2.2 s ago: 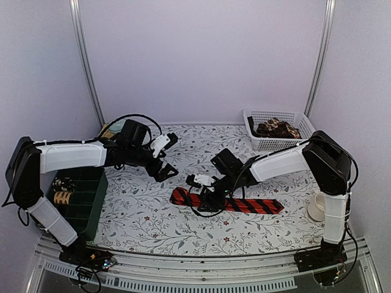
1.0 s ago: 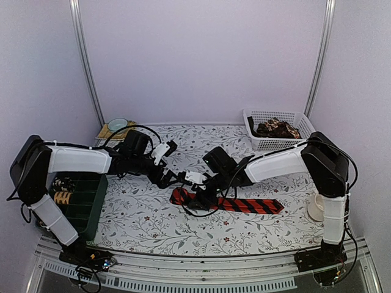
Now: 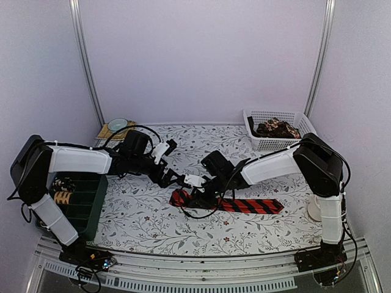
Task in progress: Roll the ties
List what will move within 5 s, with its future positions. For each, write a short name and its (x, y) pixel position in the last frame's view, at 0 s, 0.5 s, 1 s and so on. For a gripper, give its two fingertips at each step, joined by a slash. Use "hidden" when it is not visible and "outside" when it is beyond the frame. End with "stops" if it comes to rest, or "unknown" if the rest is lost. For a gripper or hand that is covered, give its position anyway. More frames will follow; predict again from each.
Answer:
red and black striped tie: (224, 204) (222, 205) (222, 207) (221, 208) (220, 209) stops
robot's left gripper: (167, 165)/(180, 179) (168, 167)/(181, 180) (168, 167)/(181, 181) (168, 169)/(181, 182) (167, 170)/(180, 183) (167, 171)/(180, 184) (167, 174)/(181, 184) (150, 168)/(167, 171) (155, 196)/(165, 192) (158, 212)/(166, 207) (156, 194)/(171, 194)
robot's right gripper: (189, 207)/(191, 196) (188, 209)/(190, 195) (186, 213)/(189, 197) (186, 217)/(188, 200) (185, 219)/(186, 205) (185, 215)/(185, 208) (185, 222)/(186, 205) (188, 219)/(191, 201) (192, 188)/(201, 179) (180, 194)/(187, 194) (173, 206)/(182, 209)

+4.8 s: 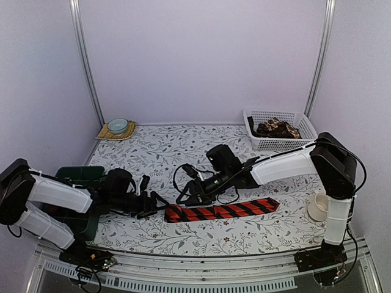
robot's left gripper: (158, 211)/(169, 205) (153, 186)/(168, 193) (158, 173)/(170, 190) (161, 188)/(166, 211) (167, 192)/(167, 216) (174, 197)/(172, 220) (177, 202)/(175, 214) (176, 203)/(175, 214) (175, 203)/(175, 215) (172, 188)/(177, 203) (165, 201)/(175, 202)
robot's right gripper: (176, 204)/(185, 206) (174, 212)/(183, 215) (174, 213)/(180, 216) (178, 211)/(181, 212) (179, 210)/(183, 212) (180, 209)/(183, 211) (180, 206)/(184, 210) (179, 205)/(185, 210) (181, 206)/(185, 209) stops

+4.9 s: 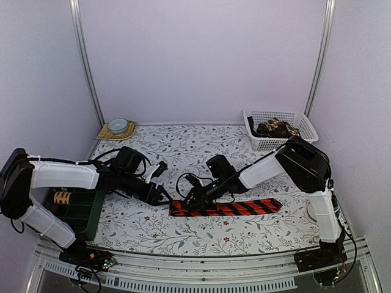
red and black striped tie: (224, 209) (224, 209) (224, 209) (224, 209) (223, 207) (214, 200) (203, 197) (198, 194) stops
robot's left gripper: (163, 199)/(172, 202) (168, 204)/(177, 200) (171, 209)/(178, 204) (175, 209)/(178, 206) (174, 207)/(176, 204) (166, 190)/(169, 188) (155, 186)/(158, 186) (154, 176)/(157, 177) (155, 177)/(158, 179) (159, 179)/(162, 181) (162, 178)/(169, 183)
robot's right gripper: (182, 206)/(185, 208) (182, 206)/(185, 208) (182, 205)/(185, 207) (182, 205)/(184, 207) (181, 204)/(184, 206) (182, 194)/(193, 196) (195, 189)/(206, 187) (199, 191)/(211, 187) (196, 195)/(208, 189) stops

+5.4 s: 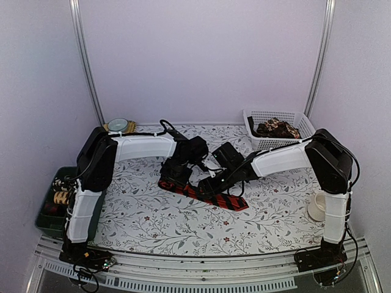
robot's left gripper: (168, 179)/(179, 184) (167, 164)/(190, 173) (137, 153)/(158, 150) (144, 162)/(158, 156) (152, 172)/(162, 166) (160, 178)/(167, 174) (164, 181)/(171, 178) (163, 184)/(172, 180) (167, 184)/(172, 180) stops
robot's right gripper: (195, 196)/(208, 190) (195, 195)/(207, 189) (192, 192)/(203, 188) (171, 166)/(181, 170) (168, 176)/(177, 183) (167, 178)/(174, 184) (172, 184)/(176, 187) (172, 184)/(175, 187) (174, 185)/(177, 187) (174, 185)/(177, 187) (170, 179)/(180, 186)

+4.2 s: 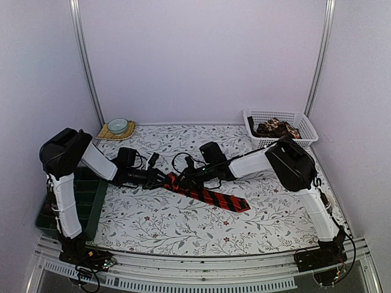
red and black striped tie: (205, 195) (205, 195) (205, 195) (205, 192) (207, 193) (208, 193) (210, 192) stops
robot's left gripper: (168, 185)/(171, 182) (168, 183)/(170, 182) (168, 180)/(170, 180) (168, 176)/(171, 177) (173, 175)/(176, 177) (177, 177)/(183, 182) (184, 178)/(198, 187) (186, 177)/(206, 188) (190, 177)/(210, 186) (194, 178)/(211, 184) (191, 156)/(207, 166)
robot's right gripper: (174, 185)/(177, 187) (172, 183)/(177, 187) (178, 180)/(188, 186) (197, 187)/(209, 191) (202, 191)/(213, 194) (204, 190)/(214, 193) (207, 187)/(217, 192) (210, 186)/(218, 192) stops

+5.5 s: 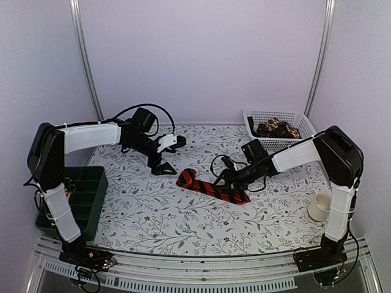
robot's left gripper: (175, 153)/(176, 174) (187, 157)/(182, 176) (188, 163)/(182, 181) (191, 166)/(184, 184) (190, 161)/(183, 179) (189, 163)/(182, 181) (190, 166)/(183, 186) (193, 167)/(184, 187) (196, 170)/(188, 187) (194, 173)/(190, 182) (198, 169)/(189, 187)

